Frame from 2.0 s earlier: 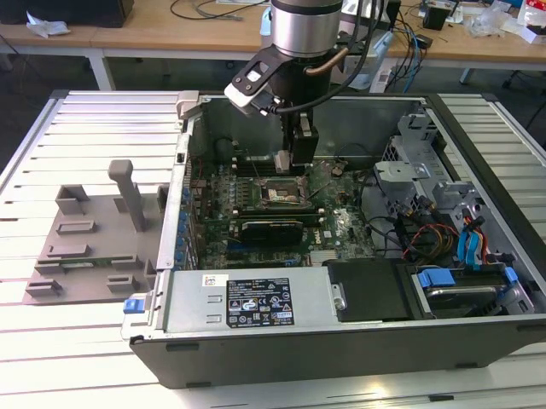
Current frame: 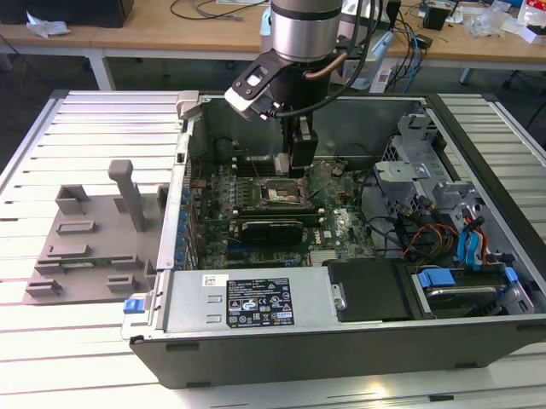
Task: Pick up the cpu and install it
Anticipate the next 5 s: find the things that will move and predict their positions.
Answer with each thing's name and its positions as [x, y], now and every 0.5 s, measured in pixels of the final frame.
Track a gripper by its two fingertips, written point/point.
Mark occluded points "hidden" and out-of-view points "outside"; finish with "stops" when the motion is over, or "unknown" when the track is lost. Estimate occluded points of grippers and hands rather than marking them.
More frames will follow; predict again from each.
gripper: [295, 176]/[290, 157] [294, 176]/[289, 157] [294, 177]/[289, 158] [294, 178]/[289, 158] [294, 178]/[289, 159] [294, 179]/[289, 160] [293, 181]/[288, 162] [293, 182]/[288, 163] [293, 183]/[288, 164] stops

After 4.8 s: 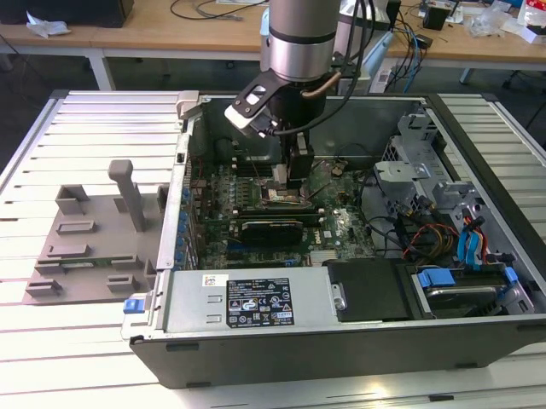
square silver CPU: [287, 176] [287, 177] [287, 177] [287, 179] [287, 180] [287, 182] [287, 184] stops
gripper: [292, 186]/[288, 167] [292, 187]/[288, 168] [292, 189]/[287, 169] [292, 190]/[287, 171] [292, 192]/[287, 172] [291, 193]/[287, 174] [291, 195]/[287, 176] stops

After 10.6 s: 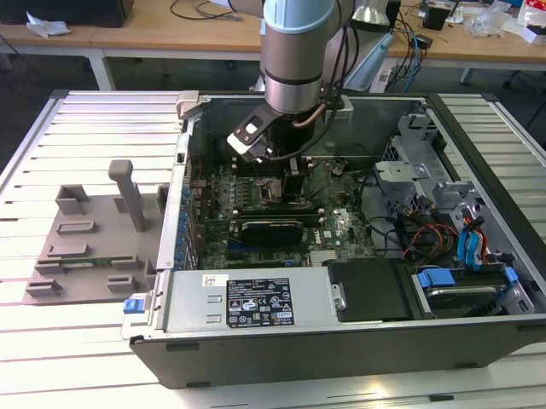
gripper: [287, 200]/[283, 182] [286, 199]/[283, 181] [286, 197]/[282, 180] [286, 198]/[282, 181] [286, 200]/[282, 182] [285, 200]/[282, 183] [285, 201]/[282, 184] [285, 202]/[282, 182] [285, 196]/[282, 180] [284, 195]/[282, 183] [281, 189]/[281, 189]

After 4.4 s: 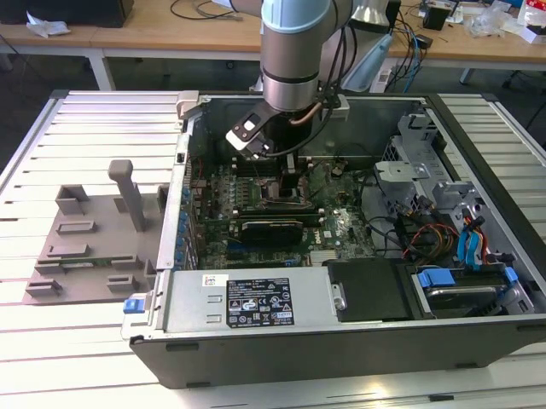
gripper: [284, 196]/[282, 181] [282, 189]/[282, 189] [280, 191]/[280, 191] [280, 192]/[280, 192] [280, 192]/[280, 192] [284, 187]/[284, 187] [285, 181]/[285, 181] [286, 178]/[286, 178] [286, 176]/[286, 176] [286, 173]/[286, 173] [287, 167]/[287, 167]

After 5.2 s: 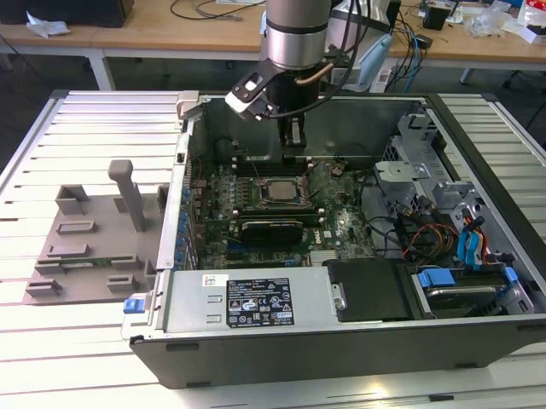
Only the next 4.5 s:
gripper: [287, 165]/[287, 165] [288, 161]/[288, 161] [288, 157]/[288, 157] [289, 153]/[289, 152] [289, 152]/[289, 151] [289, 151]/[289, 151] [289, 151]/[289, 151] [298, 151]/[298, 151] [311, 151]/[311, 151] [318, 151]/[318, 151]

